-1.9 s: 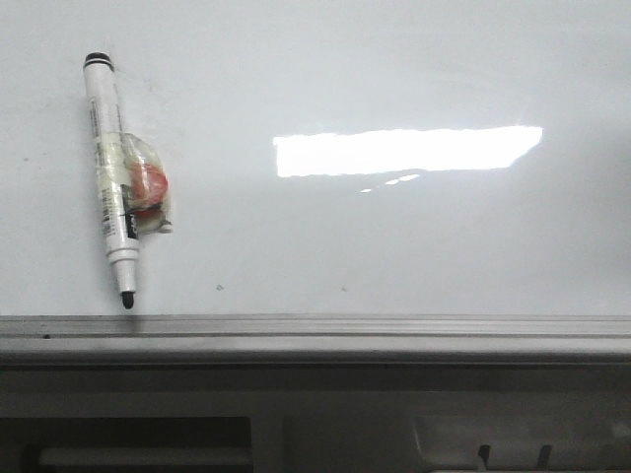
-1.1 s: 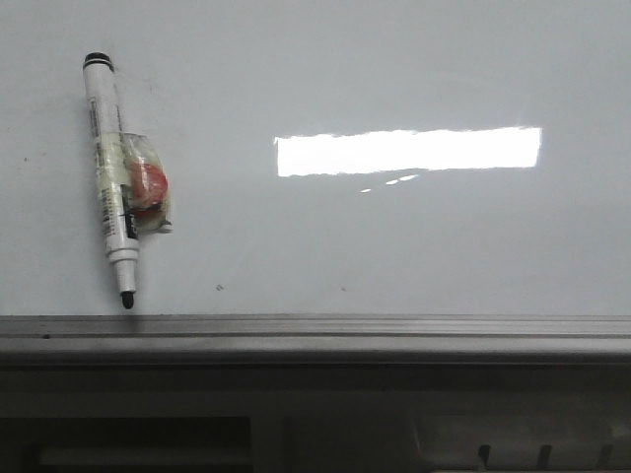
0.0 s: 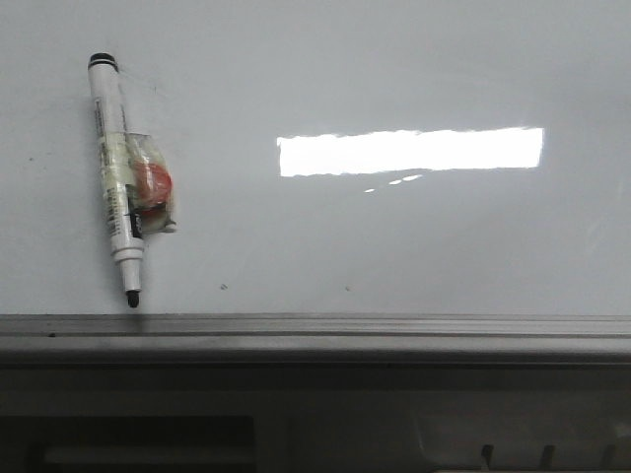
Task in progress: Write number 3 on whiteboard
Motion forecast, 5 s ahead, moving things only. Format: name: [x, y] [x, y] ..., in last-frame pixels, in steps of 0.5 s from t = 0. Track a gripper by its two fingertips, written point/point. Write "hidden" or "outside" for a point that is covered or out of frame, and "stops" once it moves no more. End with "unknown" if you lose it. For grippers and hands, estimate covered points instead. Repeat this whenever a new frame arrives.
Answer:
white marker with taped red magnet: [119, 180] [119, 180] [119, 180] [123, 178] [87, 74] [52, 7] [44, 14] [33, 17] hidden [268, 17] [326, 20]
black robot gripper: outside [22, 91]/[0, 148] [118, 168]/[51, 223] [141, 239]/[99, 268] [100, 107]/[79, 115] [52, 1]/[38, 5] [38, 6]/[25, 11] [36, 0]/[22, 6] outside outside outside

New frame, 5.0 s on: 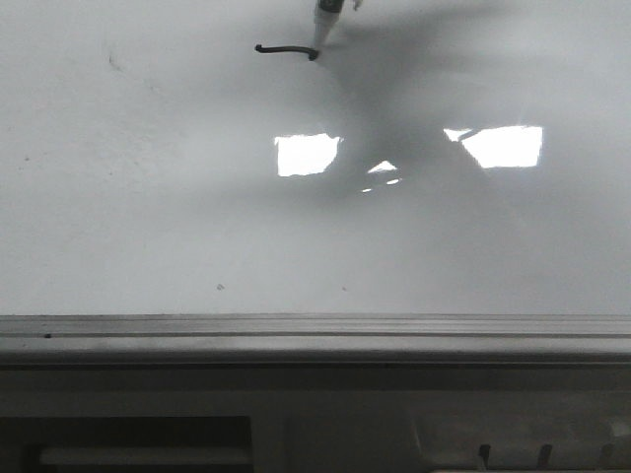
white marker with taped red magnet: [326, 20] [312, 29] [313, 53] [314, 67] hidden hidden hidden [102, 34] [153, 30] [163, 28] [168, 36]
black robot gripper: outside outside outside [282, 30]/[301, 39] outside outside outside [156, 30]/[126, 49] [185, 79]/[156, 94] [195, 76]/[163, 93] outside

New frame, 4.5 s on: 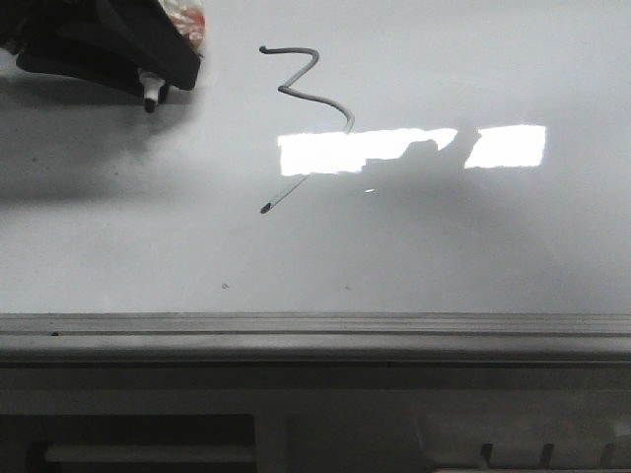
white marker with taped red magnet: [163, 28] [168, 36] [174, 45] stops

